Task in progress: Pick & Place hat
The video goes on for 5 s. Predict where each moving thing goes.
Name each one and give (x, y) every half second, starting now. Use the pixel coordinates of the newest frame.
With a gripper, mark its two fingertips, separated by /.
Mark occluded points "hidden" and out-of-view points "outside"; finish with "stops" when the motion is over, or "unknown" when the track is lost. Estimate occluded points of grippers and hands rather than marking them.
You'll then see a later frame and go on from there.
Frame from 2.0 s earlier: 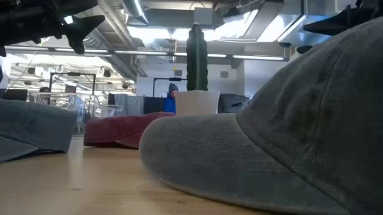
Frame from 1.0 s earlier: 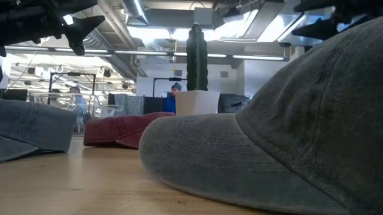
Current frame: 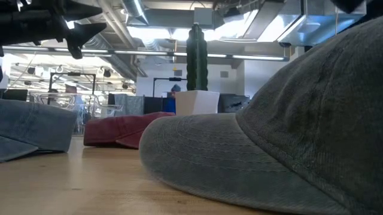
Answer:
gray baseball cap: hidden hidden hidden hidden hidden hidden hidden hidden hidden (341, 51) (319, 53)
robot's left gripper: (107, 25)/(103, 11) (107, 26)/(103, 12) (107, 27)/(104, 14) (107, 29)/(105, 16) (106, 35)/(106, 23) (105, 37)/(106, 26) (105, 37)/(106, 26) (106, 37)/(106, 26) (106, 35)/(106, 22) (111, 30)/(110, 17) (114, 35)/(113, 22)
robot's right gripper: outside outside outside outside outside outside outside outside outside (378, 18)/(378, 18) (346, 37)/(346, 37)

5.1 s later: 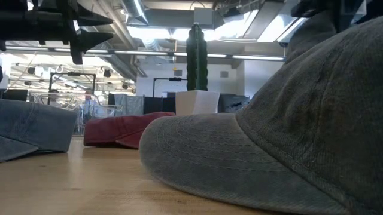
gray baseball cap: (314, 54) (286, 54) (281, 58) (289, 67) (292, 82) (290, 93) hidden hidden hidden hidden hidden
robot's right gripper: (335, 41)/(335, 41) (308, 38)/(308, 38) (288, 35)/(288, 35) (305, 40)/(305, 40) (297, 54)/(297, 54) (292, 75)/(291, 75) (295, 84)/(294, 84) (299, 87)/(290, 82) (302, 72)/(292, 63) (243, 32)/(245, 31) outside

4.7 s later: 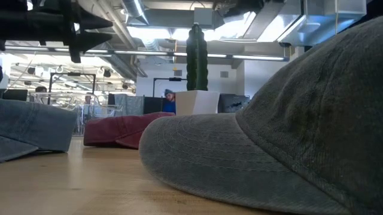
blue-gray baseball cap: (25, 129) (25, 129) (25, 129) (25, 129) (25, 129) (25, 129) (25, 129) (23, 129) (23, 129) (39, 121) (144, 74)
robot's left gripper: (113, 35)/(113, 24) (114, 32)/(113, 19) (114, 27)/(113, 14) (56, 41)/(57, 31) (17, 48)/(16, 36) (19, 69)/(8, 62) (19, 124)/(8, 125) outside outside (47, 99)/(46, 99) (150, 19)/(151, 17)
robot's right gripper: outside/(234, 6) outside/(225, 7) (241, 1)/(230, 25) (262, 26)/(247, 48) (261, 25)/(246, 46) (260, 23)/(244, 44) (259, 22)/(244, 43) (259, 22)/(244, 43) (258, 23)/(243, 43) outside/(231, 15) outside

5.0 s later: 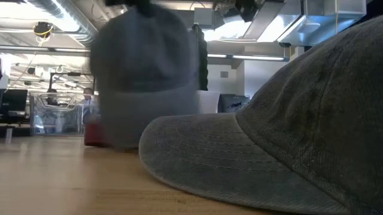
blue-gray baseball cap: (144, 74) (187, 42) (190, 42) (193, 42) (192, 44) (195, 43) (241, 12) (300, 29) (298, 54) (280, 67) (290, 75)
robot's left gripper: (150, 19)/(151, 17) outside outside outside outside outside outside outside outside stops
robot's right gripper: outside outside outside outside outside outside outside outside (291, 21)/(291, 20) (274, 31)/(274, 31) (285, 37)/(285, 37)

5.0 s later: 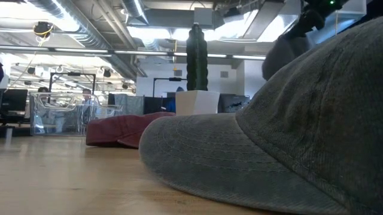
blue-gray baseball cap: (290, 75) (293, 94) hidden hidden hidden hidden hidden hidden hidden hidden hidden
robot's left gripper: outside outside outside outside outside outside outside (152, 19)/(157, 9) (132, 81)/(143, 79) (127, 117)/(139, 118) (122, 117)/(143, 118)
robot's right gripper: (285, 37)/(285, 37) (281, 58)/(281, 58) (282, 70)/(282, 70) (292, 76)/(291, 75) (292, 81)/(292, 76) (288, 76)/(290, 70) (256, 34)/(259, 39) (258, 29)/(253, 38) (255, 34)/(252, 41) stops

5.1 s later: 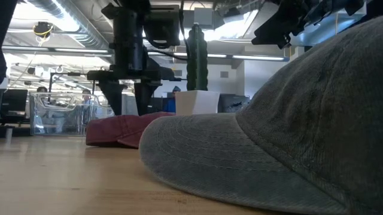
red baseball cap: (133, 131) (133, 131) (134, 124) (135, 117) (133, 101) (127, 73) (120, 45) (111, 44) (101, 51) (100, 72) (93, 84)
robot's left gripper: (120, 117)/(141, 118) (116, 141)/(137, 140) (118, 143)/(130, 143) (122, 141)/(125, 141) (143, 57)/(145, 55) (136, 5)/(136, 3) (125, 6)/(125, 6) (120, 11)/(119, 12) (108, 25)/(107, 26) (108, 43)/(107, 44) (105, 57)/(104, 58)
robot's right gripper: (254, 33)/(252, 41) (255, 34)/(252, 41) (254, 35)/(252, 42) (254, 35)/(252, 41) (254, 34)/(251, 40) (253, 32)/(250, 38) (251, 29)/(249, 35) stops

